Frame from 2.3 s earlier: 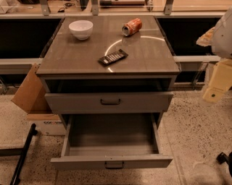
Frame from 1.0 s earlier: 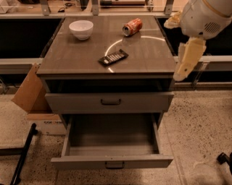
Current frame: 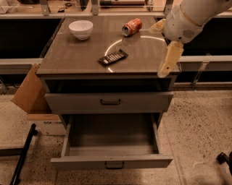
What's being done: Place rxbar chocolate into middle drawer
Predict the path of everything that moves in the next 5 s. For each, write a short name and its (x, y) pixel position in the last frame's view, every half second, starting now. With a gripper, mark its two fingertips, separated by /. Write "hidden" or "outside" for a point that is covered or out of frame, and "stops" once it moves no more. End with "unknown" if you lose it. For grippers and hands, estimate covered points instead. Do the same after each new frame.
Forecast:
robot gripper: (161, 76)/(149, 31) (151, 73)/(145, 32) (141, 69)/(141, 33) (136, 67)/(139, 32) (131, 66)/(134, 32) (124, 64)/(128, 31) (119, 62)/(123, 31) (116, 64)/(118, 34) (115, 65)/(114, 37) (114, 66)/(112, 42) (113, 67)/(107, 53)

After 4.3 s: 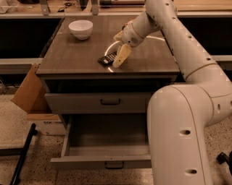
robot gripper: (114, 66)/(114, 38) (114, 67)/(109, 49) (112, 63)/(107, 53) (109, 55)/(107, 50) (106, 46)/(104, 44) (104, 44)/(102, 41) (107, 47)/(105, 44) (108, 60)/(110, 39) (110, 63)/(112, 40) (110, 64)/(111, 44) (110, 64)/(109, 49)

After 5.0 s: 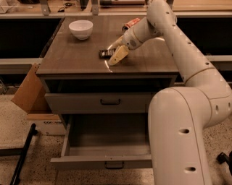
black rxbar chocolate bar: (113, 53) (112, 54) (112, 56) (111, 53) (107, 42) (103, 42) (103, 45) (106, 53) (106, 64) (106, 73) (106, 76)
robot gripper: (110, 64)/(109, 49) (109, 62)/(108, 50) (109, 60)/(108, 51) (107, 56)/(107, 48) (104, 46)/(103, 35) (99, 46)/(99, 34) (99, 50)/(99, 38) (103, 57)/(102, 45) (103, 69)/(101, 56) (103, 78)/(101, 64) (103, 81)/(101, 66)

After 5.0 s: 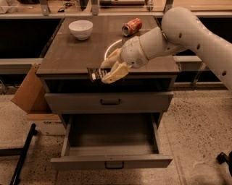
black rxbar chocolate bar: (106, 76) (109, 88) (112, 101) (114, 111) (113, 116) (112, 122) (111, 128) (110, 133) (109, 137) (108, 139) (108, 141)
robot gripper: (103, 81)/(101, 66) (106, 94)/(105, 80) (109, 107)/(108, 93) (110, 117)/(110, 104) (109, 122)/(109, 109) (108, 127)/(109, 115) (107, 133)/(109, 121) (106, 138)/(108, 126) (105, 141)/(108, 130) (104, 143)/(107, 132) (104, 143)/(108, 134)

